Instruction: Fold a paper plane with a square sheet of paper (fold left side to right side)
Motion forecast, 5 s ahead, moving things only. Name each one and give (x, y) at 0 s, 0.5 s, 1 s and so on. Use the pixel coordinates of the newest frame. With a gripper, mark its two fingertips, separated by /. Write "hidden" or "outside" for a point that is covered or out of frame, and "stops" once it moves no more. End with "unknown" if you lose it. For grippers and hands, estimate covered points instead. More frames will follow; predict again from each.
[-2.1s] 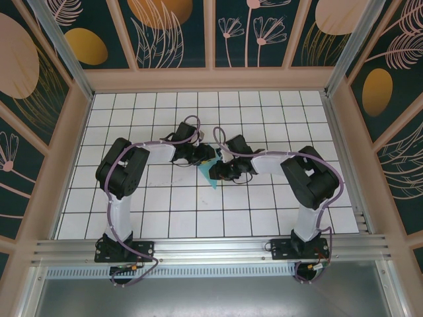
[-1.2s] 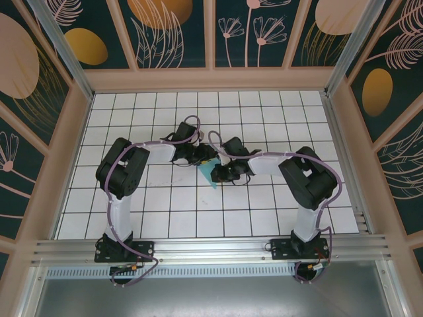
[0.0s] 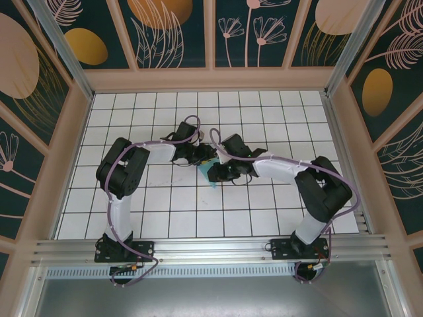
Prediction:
robot's left gripper: (210, 160)/(215, 157) (210, 160)/(215, 157) (210, 160)/(215, 157) (209, 160)/(214, 157) (209, 160)/(214, 157) (209, 160)/(214, 157) (209, 160)/(214, 157) (209, 160)/(214, 157) (209, 160)/(214, 157) (210, 158)/(216, 155) (212, 153)/(218, 149)
robot's right gripper: (209, 179)/(212, 178) (209, 185)/(212, 184) (210, 187)/(213, 187) (214, 191)/(216, 191) (209, 177)/(211, 177) (213, 182)/(214, 182) (215, 188)/(216, 187) (211, 176)/(213, 176) (213, 182)/(214, 182) stops

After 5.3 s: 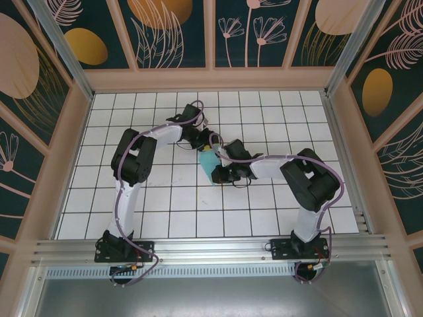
robot's left gripper: (211, 147)/(217, 143) (205, 136)/(211, 132) (202, 132)/(207, 130) (212, 148)/(217, 145) (212, 148)/(217, 146) (212, 148)/(217, 146) (212, 148)/(217, 145) (212, 148)/(216, 145) (211, 148)/(216, 146) (211, 146)/(217, 143) (200, 115)/(209, 110)
robot's right gripper: (213, 180)/(214, 180) (213, 180)/(214, 180) (219, 180)/(220, 180) (220, 180)/(221, 180) (218, 165)/(220, 166) (211, 162)/(212, 163) (212, 165)/(214, 165) (215, 169)/(216, 169) (218, 174)/(219, 174) (215, 174)/(218, 174) (227, 153)/(233, 155)

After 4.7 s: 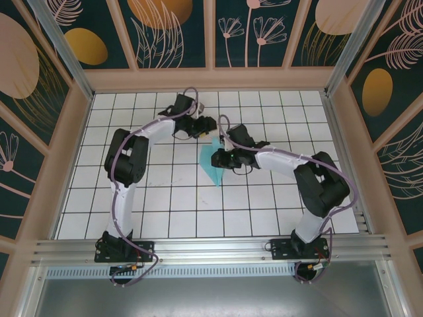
light blue folded paper: (213, 160) (213, 160) (213, 159) (216, 147) (225, 113) (225, 117) (226, 116) (226, 119) (226, 133) (225, 147) (225, 154)
robot's left gripper: (208, 133)/(216, 128) (200, 136)/(209, 131) (215, 156)/(220, 153) (220, 133)/(221, 133) (225, 105)/(225, 105) (226, 109)/(227, 108) (210, 110)/(217, 106) (163, 116)/(178, 112) (142, 119)/(158, 114) (144, 121)/(161, 115) (162, 129)/(177, 125)
robot's right gripper: (213, 163)/(216, 163) (239, 152)/(246, 154) (239, 152)/(246, 154) (238, 150)/(247, 156) (226, 143)/(230, 143) (223, 139)/(224, 140) (224, 142)/(224, 142) (231, 140)/(231, 140) (239, 157)/(239, 157) (234, 171)/(238, 165) (214, 172)/(233, 159)

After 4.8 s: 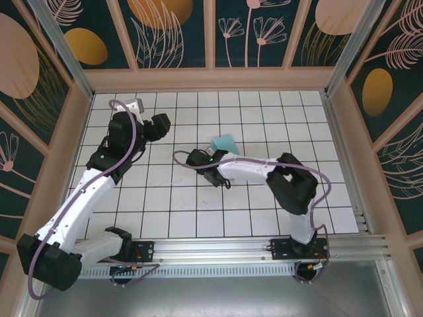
light blue folded paper: (225, 154) (225, 155) (225, 156) (226, 160) (226, 163) stops
robot's left gripper: (148, 122)/(165, 117) (189, 146)/(202, 141) (211, 151)/(221, 147) (221, 151)/(222, 151) (212, 158)/(212, 158) (214, 159)/(214, 159) (215, 160)/(215, 160) (206, 151)/(211, 150) (206, 168)/(215, 167) (210, 174)/(219, 172) (215, 173)/(221, 171)
robot's right gripper: (220, 175)/(233, 163) (231, 152)/(254, 147) (243, 149)/(262, 151) (244, 152)/(260, 155) (238, 158)/(250, 161) (231, 156)/(241, 160) (230, 156)/(235, 157) stops

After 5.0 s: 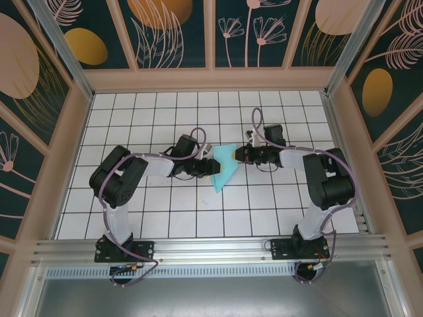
robot's left gripper: (215, 173)/(221, 171) (219, 172)/(223, 171) (222, 171)/(222, 171) (224, 170)/(224, 170) (225, 171)/(225, 171) (224, 174)/(226, 172) (205, 168)/(212, 166) (223, 167)/(228, 166) (220, 173)/(225, 172) stops
robot's right gripper: (233, 156)/(233, 156) (231, 159)/(232, 159) (239, 159)/(244, 162) (237, 161)/(242, 164) (235, 161)/(237, 162) (236, 164)/(236, 164) (235, 166)/(236, 166) (235, 166)/(235, 166) (234, 166)/(236, 167) (234, 168)/(237, 170) (233, 173)/(233, 173)

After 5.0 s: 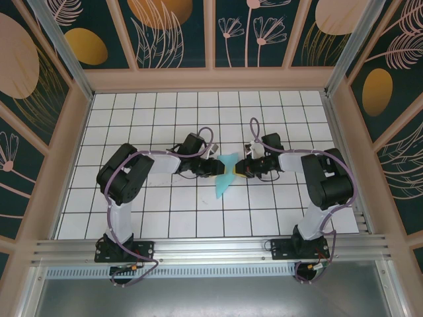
robot's left gripper: (220, 173)/(225, 172) (220, 163)/(226, 162) (223, 177)/(228, 176) (217, 184)/(221, 184) stops
robot's right gripper: (233, 172)/(233, 172) (234, 174)/(234, 174) (234, 173)/(234, 173) (234, 173)/(234, 173) (230, 170)/(233, 172) (229, 170)/(233, 172) (226, 177)/(230, 180) (224, 183)/(226, 184) (224, 186)/(226, 187) (223, 185)/(227, 188) (228, 173)/(233, 176)

